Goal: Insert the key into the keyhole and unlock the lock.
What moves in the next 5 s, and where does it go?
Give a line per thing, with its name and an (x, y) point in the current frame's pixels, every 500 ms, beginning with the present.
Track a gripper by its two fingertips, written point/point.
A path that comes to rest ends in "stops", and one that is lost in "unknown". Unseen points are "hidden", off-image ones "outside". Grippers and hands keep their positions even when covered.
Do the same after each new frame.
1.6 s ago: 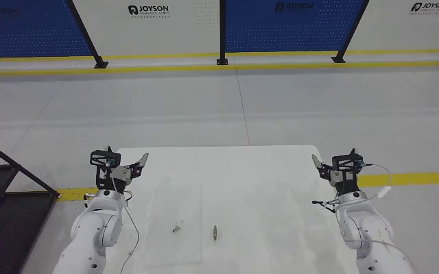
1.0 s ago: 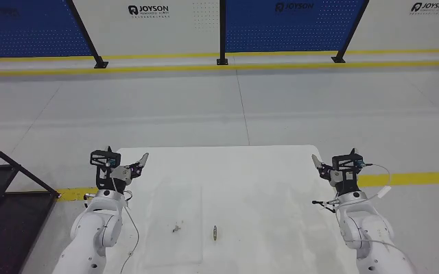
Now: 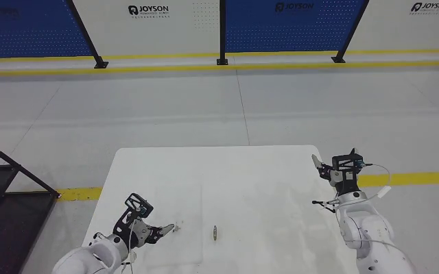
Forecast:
small metal key: (176, 228) (176, 228) (176, 228) (176, 228) hidden hidden (165, 223) (162, 214) (176, 213) (177, 211) (174, 209)
robot's left gripper: (143, 203)/(174, 229) (157, 226)/(186, 245) (166, 225)/(182, 234) (170, 223)/(183, 231) (174, 223)/(181, 228) (176, 222)/(176, 222) (170, 217)/(170, 217) (162, 211)/(163, 211) (179, 211)/(179, 211) (176, 210)/(177, 211) (172, 207)/(172, 207)
robot's right gripper: (310, 157)/(354, 151) (310, 157)/(354, 151) (310, 157)/(354, 151) (310, 157)/(354, 151) (310, 157)/(354, 151) (310, 157)/(354, 151) (310, 157)/(354, 151) (310, 157)/(354, 151) (268, 192)/(305, 172) (211, 259)/(235, 220) (202, 253)/(229, 222)

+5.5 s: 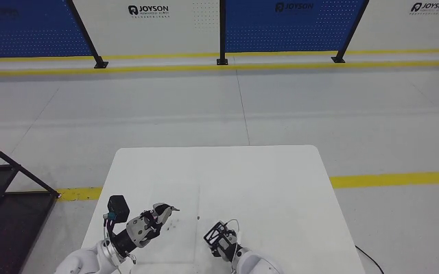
small metal key: (174, 209) (174, 209) (183, 210) (191, 212) (195, 206) (199, 204) (199, 206) (201, 209) (206, 209) (209, 210) (212, 211)
brass padlock: (215, 233) hidden hidden (240, 196) (238, 203) (239, 204) (237, 204) (232, 205) (226, 208) stops
robot's left gripper: (172, 207)/(172, 207) (172, 207)/(172, 207) (177, 208)/(177, 208) (187, 209)/(187, 209) (189, 204)/(189, 205) (193, 202)/(193, 202) (195, 203)/(195, 203) (193, 206)/(193, 206) (200, 208)/(200, 209) (203, 208)/(202, 209) (206, 210)/(206, 211)
robot's right gripper: (203, 242)/(222, 223) (212, 225)/(213, 224) (228, 202)/(228, 202) (236, 192)/(236, 191) (234, 198)/(234, 198) (235, 200)/(236, 199) (227, 202)/(227, 202) (226, 200)/(226, 200) (222, 204)/(222, 203) stops

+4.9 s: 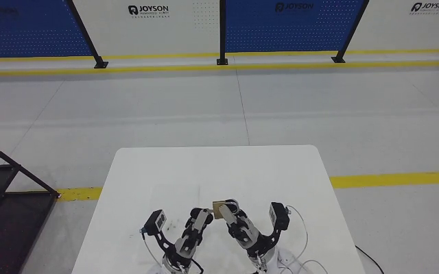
small metal key: (212, 211) (211, 211) (211, 212) (210, 214) (209, 215) (209, 216) (209, 218) (207, 220) (199, 222) (191, 225) (182, 229)
brass padlock: (224, 209) (223, 209) (222, 209) (221, 210) (220, 211) (220, 212) (220, 212) (216, 213) (206, 215) (197, 217) (187, 221)
robot's left gripper: (205, 210)/(205, 210) (204, 204)/(202, 219) (206, 210)/(205, 216) (204, 213)/(204, 215) (204, 215)/(204, 215) (206, 216)/(207, 217) (206, 218)/(206, 219) (208, 219)/(208, 219) (194, 210)/(212, 236) (171, 219)/(174, 253) (150, 217)/(148, 244)
robot's right gripper: (220, 204)/(220, 204) (220, 204)/(220, 203) (219, 205)/(219, 204) (217, 205)/(217, 204) (216, 207)/(216, 207) (215, 209)/(215, 208) (215, 209)/(215, 208) (214, 209)/(214, 208) (220, 202)/(220, 202) (199, 209)/(199, 209) (178, 226)/(179, 226)

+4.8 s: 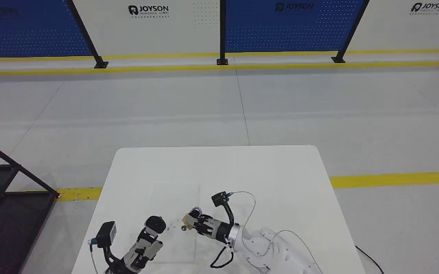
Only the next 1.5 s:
small metal key: (186, 226) (175, 234) (172, 238) (180, 237)
brass padlock: (191, 219) (182, 225) (179, 229) (185, 228)
robot's left gripper: (160, 218)/(159, 246) (144, 216)/(142, 242) stops
robot's right gripper: (185, 218)/(185, 218) (172, 230)/(176, 229) (162, 238)/(188, 223) (183, 227)/(211, 206)

